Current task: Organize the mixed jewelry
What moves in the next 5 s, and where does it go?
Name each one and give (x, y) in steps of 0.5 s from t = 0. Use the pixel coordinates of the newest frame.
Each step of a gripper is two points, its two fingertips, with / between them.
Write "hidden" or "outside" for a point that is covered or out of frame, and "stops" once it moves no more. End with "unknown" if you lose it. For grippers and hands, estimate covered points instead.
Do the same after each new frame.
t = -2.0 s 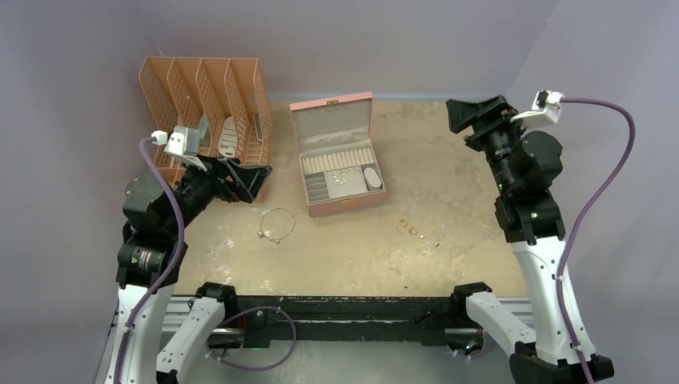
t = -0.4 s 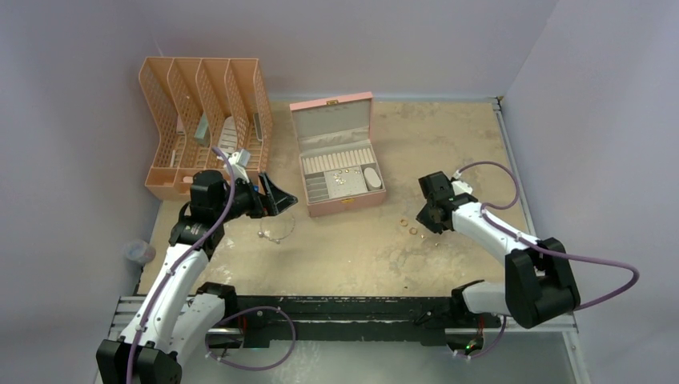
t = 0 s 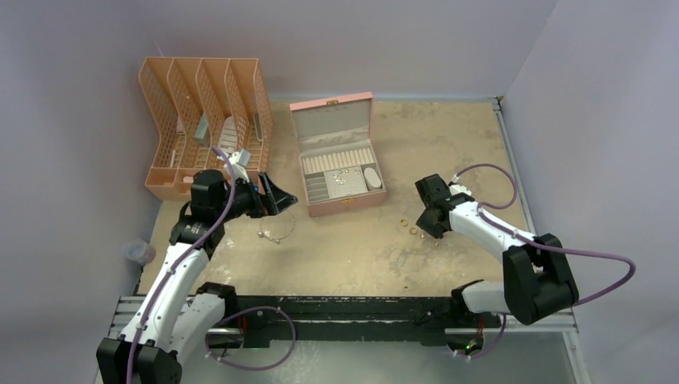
small stud earring: (421, 236) (421, 236) (421, 236) (421, 236) (421, 236) (413, 226) (394, 203) (377, 188) (365, 192) (354, 191) (345, 191)
robot's left gripper: (277, 200)/(296, 198) (277, 200)/(296, 198) (277, 201)/(296, 198) (277, 201)/(296, 198) (277, 201)/(296, 198) (277, 201)/(296, 198) (295, 211)/(306, 204) (312, 202)/(319, 194) (332, 212)/(334, 188) (342, 205)/(343, 184) (342, 197)/(342, 182)
robot's right gripper: (425, 227)/(430, 231) (421, 230)/(426, 233) (421, 232)/(423, 234) (421, 232)/(422, 233) (420, 233)/(420, 233) (416, 227)/(416, 227) (395, 197)/(395, 197) (379, 186)/(379, 186) (366, 190)/(366, 190) (355, 187)/(355, 187) (340, 191)/(340, 191)

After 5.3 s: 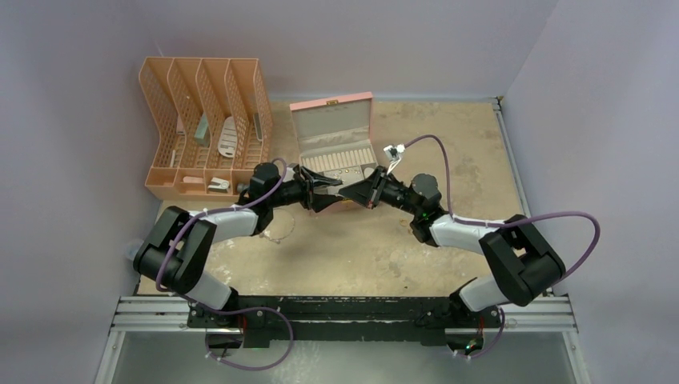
small stud earring: (338, 191) (338, 188) (341, 190) (342, 190) (342, 190) (342, 190) (341, 191) (339, 185) (340, 173) hidden hidden
robot's left gripper: (342, 196)/(341, 182) (341, 194)/(341, 185) (341, 194)/(340, 184) (341, 194)/(340, 182) (341, 193)/(340, 183) (340, 192)/(340, 186) (340, 191)/(340, 188) (338, 189)/(338, 186) (331, 169)/(333, 166) (346, 174)/(349, 174) (339, 177)/(342, 177)
robot's right gripper: (339, 189)/(339, 189) (341, 185)/(341, 185) (343, 189)/(343, 189) (343, 185)/(343, 185) (343, 188)/(343, 188) (343, 188)/(343, 188) (344, 190)/(344, 190) (343, 192)/(346, 190) (359, 173)/(367, 175) (379, 184)/(388, 191) (381, 182)/(390, 188)

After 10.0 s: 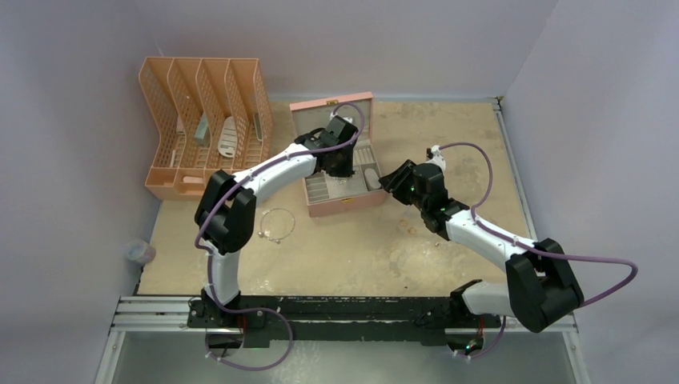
robot's left gripper: (348, 175)/(351, 175) (348, 175)/(351, 175) (347, 175)/(350, 175) (347, 177)/(350, 177) (347, 177)/(350, 177) (345, 177)/(353, 178) (338, 181)/(346, 182) (343, 183)/(355, 183) (328, 186)/(348, 188) (323, 208)/(339, 211) (320, 215)/(335, 218)
robot's right gripper: (381, 179)/(390, 185) (381, 179)/(390, 185) (381, 179)/(390, 185) (381, 179)/(389, 185) (381, 180)/(390, 185) (381, 180)/(390, 185) (381, 181)/(390, 186) (383, 181)/(391, 187) (398, 192)/(407, 198) (417, 215)/(427, 223) (437, 231)/(445, 243)

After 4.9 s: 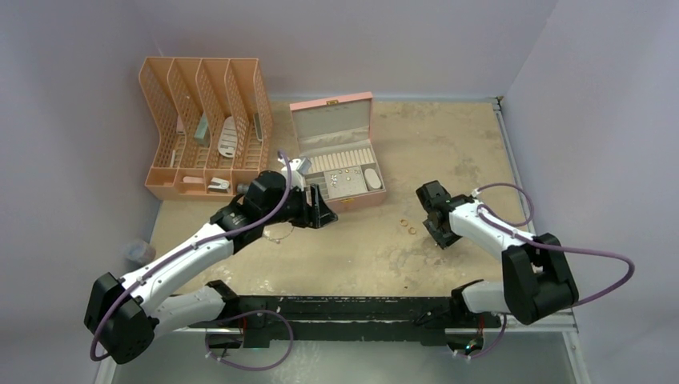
small stud earring: (436, 244) hidden hidden hidden (392, 189) (350, 176) (340, 177) stops
robot's left gripper: (321, 214)/(336, 217) (316, 215)/(332, 217) (312, 214)/(328, 216) (312, 216)/(328, 217) (305, 204)/(319, 199) (294, 201)/(309, 194) (282, 183)/(299, 180) stops
robot's right gripper: (435, 231)/(444, 242) (437, 235)/(442, 244) (439, 241)/(440, 241) (431, 228)/(431, 228) (395, 186)/(395, 186) (350, 176)/(350, 176) (341, 179)/(341, 179) stops

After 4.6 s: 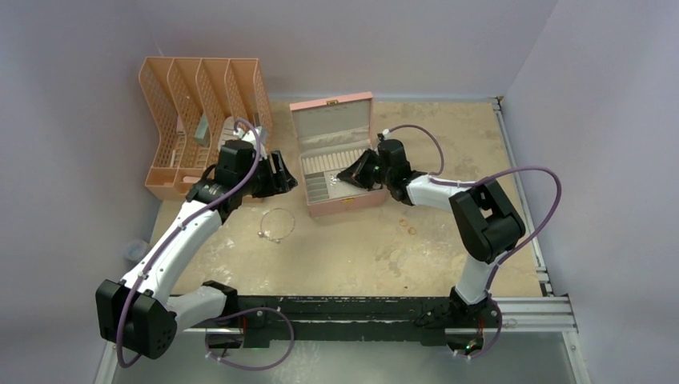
robot's right gripper: (339, 175)/(339, 175) (340, 176)/(340, 176) (340, 177)/(340, 177) (341, 177)/(341, 177) (344, 174)/(345, 175) (351, 174)/(351, 174) (352, 169)/(354, 170) (350, 165)/(353, 166) (347, 172)/(348, 173) stops

